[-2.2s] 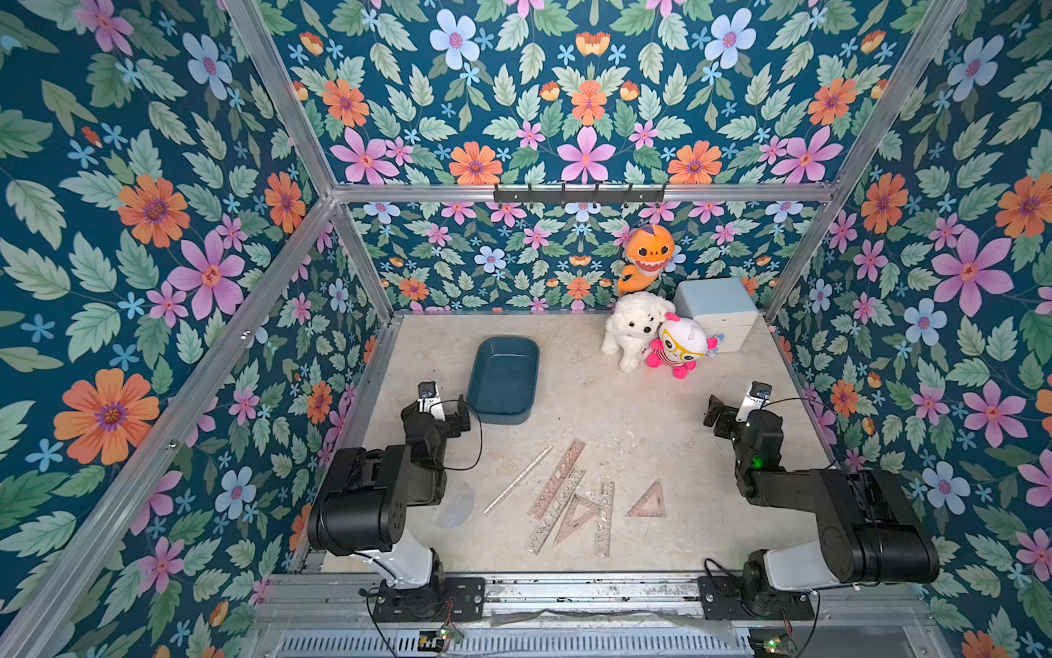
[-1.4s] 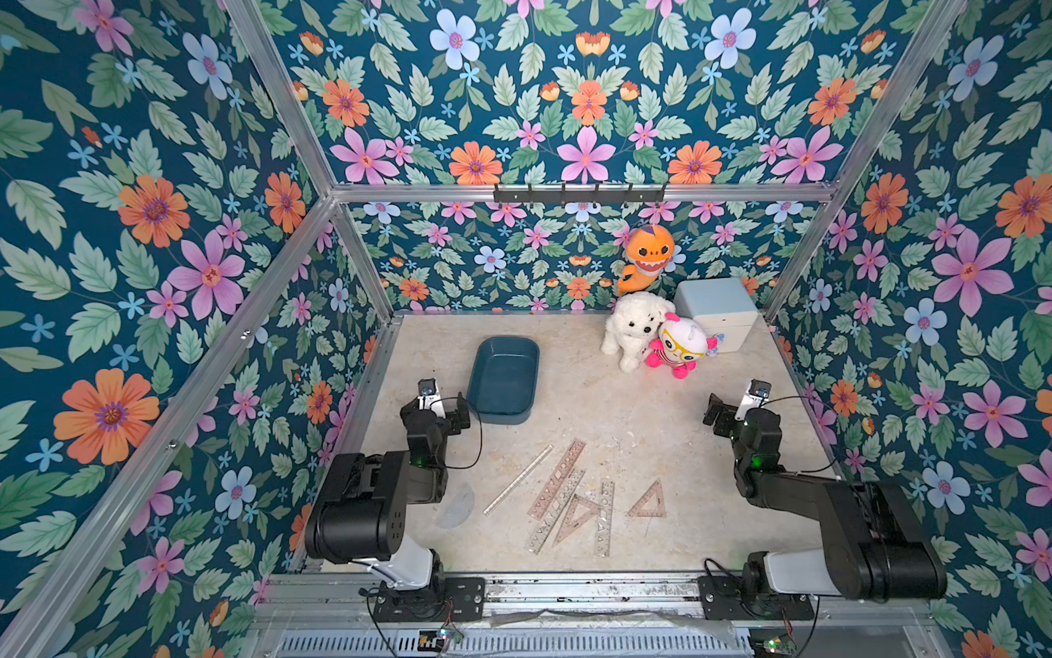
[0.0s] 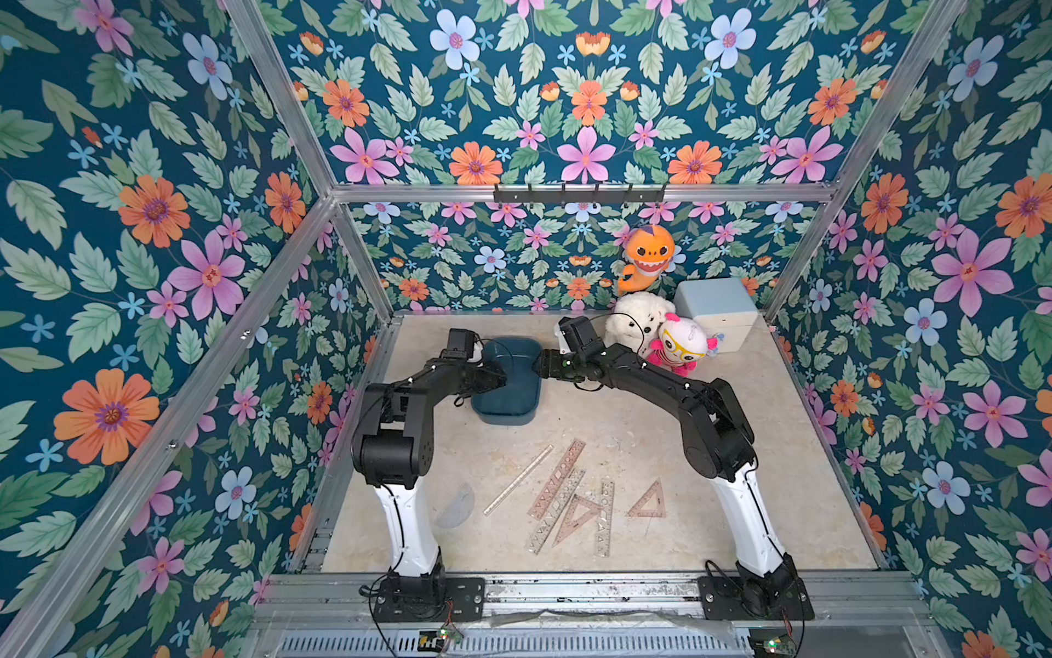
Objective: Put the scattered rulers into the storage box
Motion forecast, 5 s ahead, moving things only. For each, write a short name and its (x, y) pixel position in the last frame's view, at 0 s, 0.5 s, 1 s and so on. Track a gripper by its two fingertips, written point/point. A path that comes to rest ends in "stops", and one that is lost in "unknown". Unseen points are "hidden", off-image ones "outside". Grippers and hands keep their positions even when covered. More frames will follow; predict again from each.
teal storage box: (506, 380) (521, 381) (536, 381) (548, 381) stops
left gripper: (506, 383)/(503, 368) (519, 383)/(516, 370) (532, 383)/(530, 371) (543, 382)/(541, 370) (544, 375)/(542, 364) (544, 370)/(542, 359) (521, 397)/(517, 374) (519, 461)/(513, 442) (520, 477)/(512, 460) (523, 475)/(516, 464) (527, 479)/(514, 469)
right gripper: (537, 372)/(539, 355) (545, 373)/(546, 358) (552, 374)/(553, 361) (558, 374)/(559, 363) (559, 368)/(561, 359) (562, 365)/(562, 354) (572, 376)/(572, 355) (537, 454)/(537, 433) (533, 460)/(535, 439) (526, 457)/(528, 436) (533, 446)/(535, 429)

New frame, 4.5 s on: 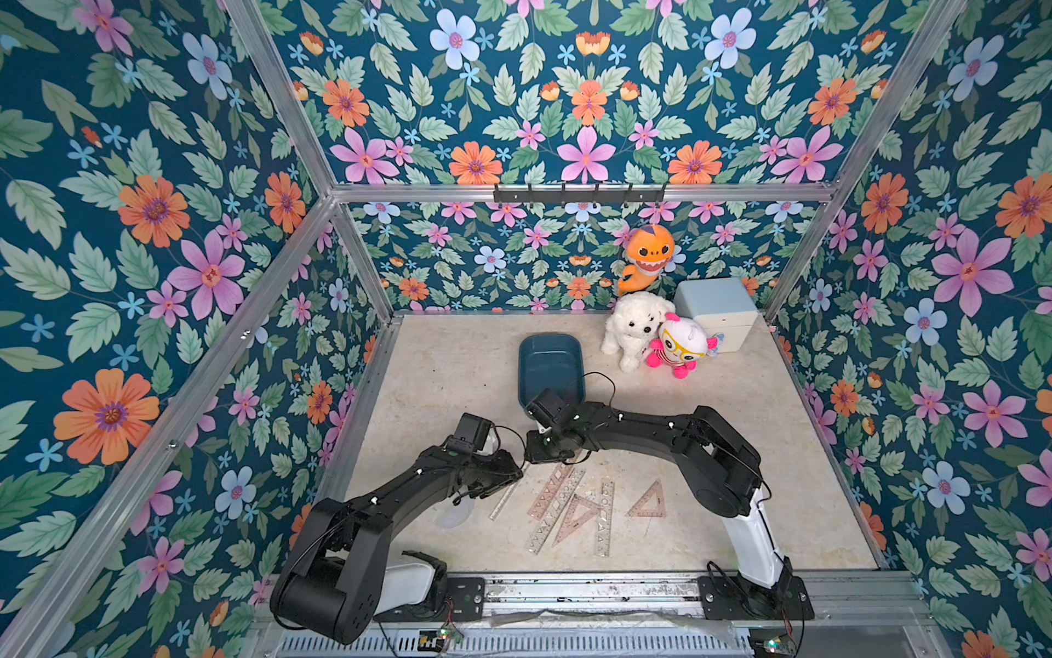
thin clear ruler: (513, 482) (511, 483) (510, 484) (509, 485) (508, 485) (510, 483) (521, 461) (556, 380) stops
left gripper: (523, 475)/(516, 464) (527, 479)/(514, 469) (531, 482)/(511, 474) (530, 483)/(509, 476) (529, 484)/(508, 477) (530, 479)/(510, 474) (537, 453)/(520, 450) (569, 368)/(554, 365) (565, 368)/(550, 365) (561, 377)/(546, 373) (563, 365)/(543, 362)
right gripper: (526, 457)/(528, 436) (533, 446)/(535, 429) (541, 434)/(542, 421) (546, 430)/(549, 417) (552, 425)/(555, 414) (561, 421)/(564, 410) (577, 415)/(581, 403) (610, 398)/(615, 388) stops

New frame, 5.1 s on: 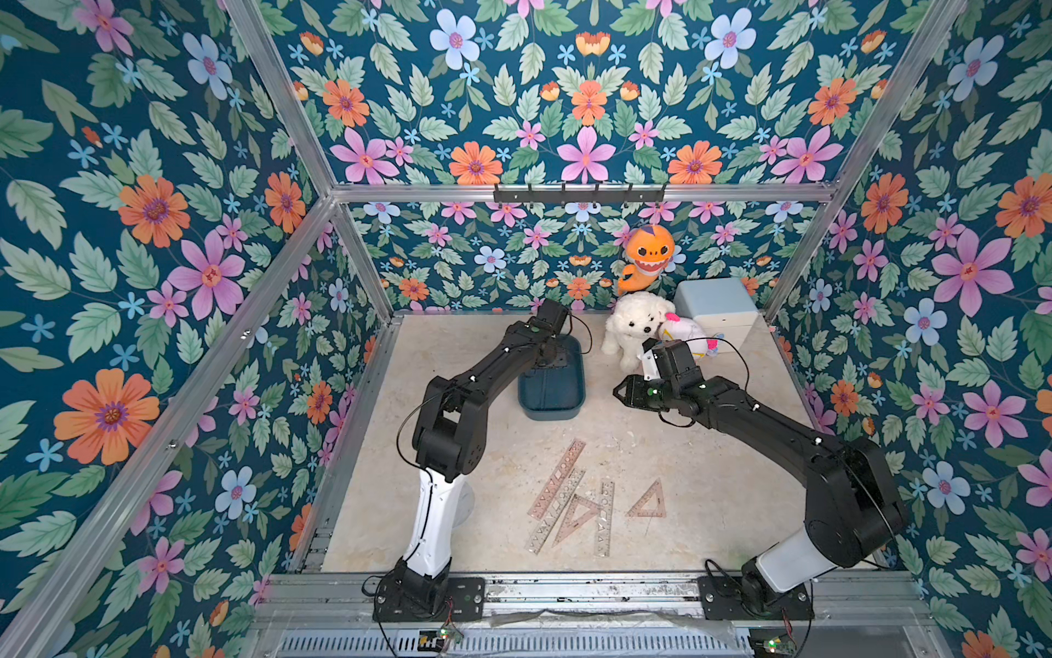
left gripper: (564, 362)/(542, 359) (555, 406)/(540, 394) (544, 439)/(534, 425) (533, 472)/(528, 456) (534, 472)/(529, 459) (529, 472)/(523, 458) (529, 471)/(524, 460) (536, 466)/(531, 459) stops
right gripper: (613, 395)/(618, 385) (582, 454)/(587, 441) (568, 455)/(572, 441) (554, 456)/(557, 441) (537, 449)/(541, 436) (547, 457)/(550, 442) (543, 459)/(548, 447) (541, 460)/(545, 452) stops

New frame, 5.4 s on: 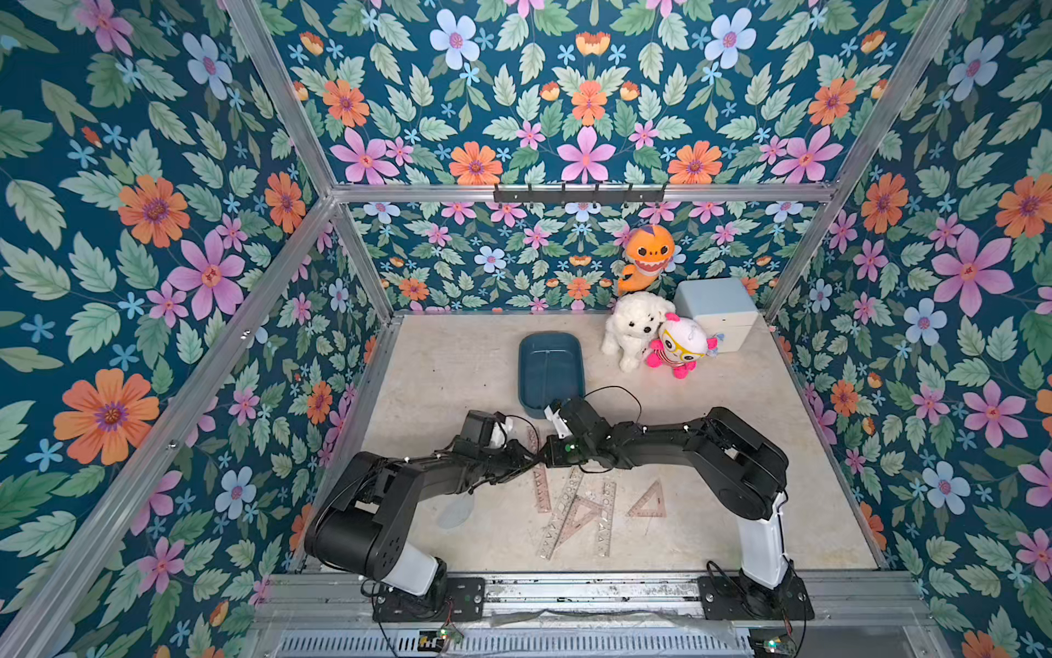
pink straight ruler: (539, 470) (545, 468) (543, 468) (540, 465) (539, 457) (551, 439) (554, 436) (556, 433) (557, 377) (550, 367) (544, 373)
left gripper: (537, 462)/(534, 457) (542, 461)/(539, 456) (540, 464)/(537, 459) (537, 461)/(534, 456) (536, 452)/(533, 447) (547, 438)/(544, 433) (551, 433)/(548, 429) (552, 429)/(549, 426) (542, 398)/(538, 386) (526, 392)/(523, 377) (526, 393)/(523, 377)
right gripper: (536, 459)/(539, 452) (539, 455)/(542, 449) (545, 456)/(548, 450) (549, 446)/(552, 441) (551, 426)/(554, 421) (551, 411)/(554, 406) (547, 403)/(551, 398) (547, 400)/(551, 395) (554, 345)/(558, 340) (547, 334)/(550, 330) (534, 348)/(537, 343)

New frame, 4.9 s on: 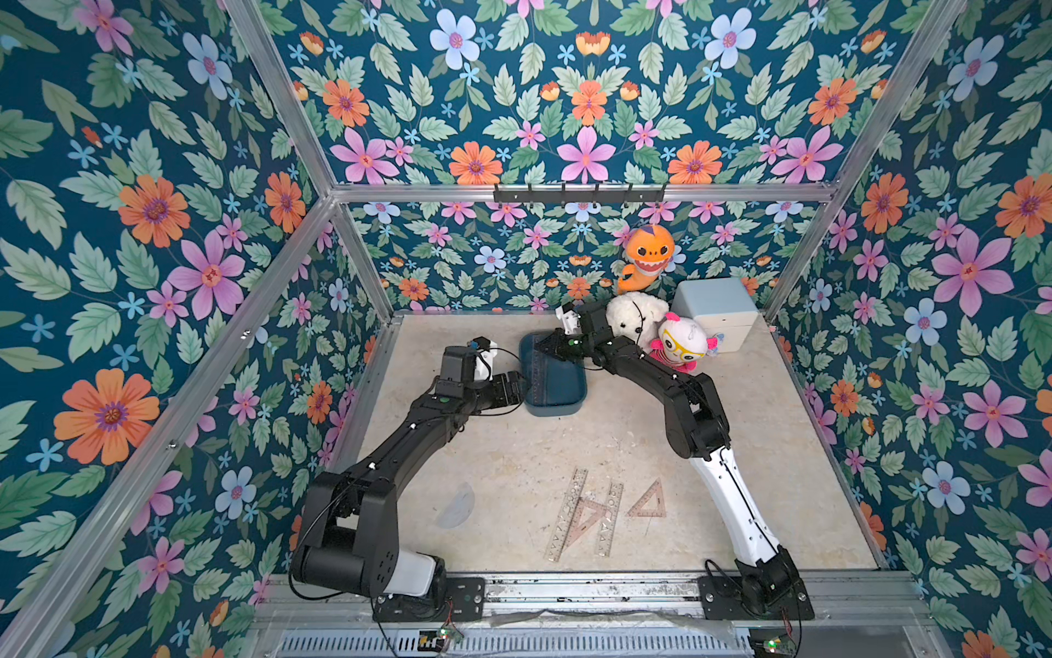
left gripper: (526, 393)/(523, 377) (526, 393)/(523, 377) (525, 393)/(521, 377) (530, 397)/(527, 382) (540, 415)/(536, 400) (552, 462)/(546, 449) (551, 473)/(545, 460) (551, 472)/(547, 459) (547, 472)/(542, 459) (544, 477)/(537, 464) (545, 499)/(540, 486)
right gripper: (534, 347)/(537, 342) (531, 351)/(535, 346) (532, 349)/(536, 342) (535, 352)/(538, 341) (545, 380)/(547, 365) (567, 476)/(571, 461) (562, 513)/(567, 495) (558, 516)/(563, 498) (552, 515)/(557, 497) (547, 502)/(551, 485) (553, 503)/(555, 485)

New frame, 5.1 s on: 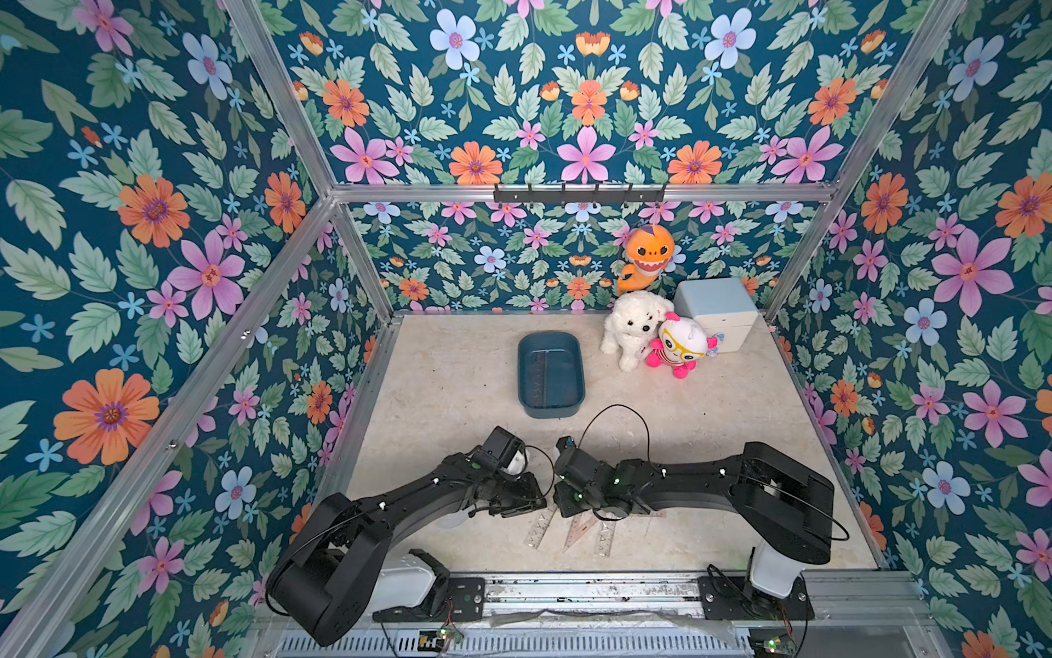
left gripper: (546, 503)/(541, 490) (549, 498)/(542, 485) (546, 491)/(539, 478) (542, 484)/(535, 471) (540, 479)/(533, 466) (541, 478)/(536, 468) stops
right gripper: (554, 503)/(556, 485) (547, 482)/(551, 467) stops

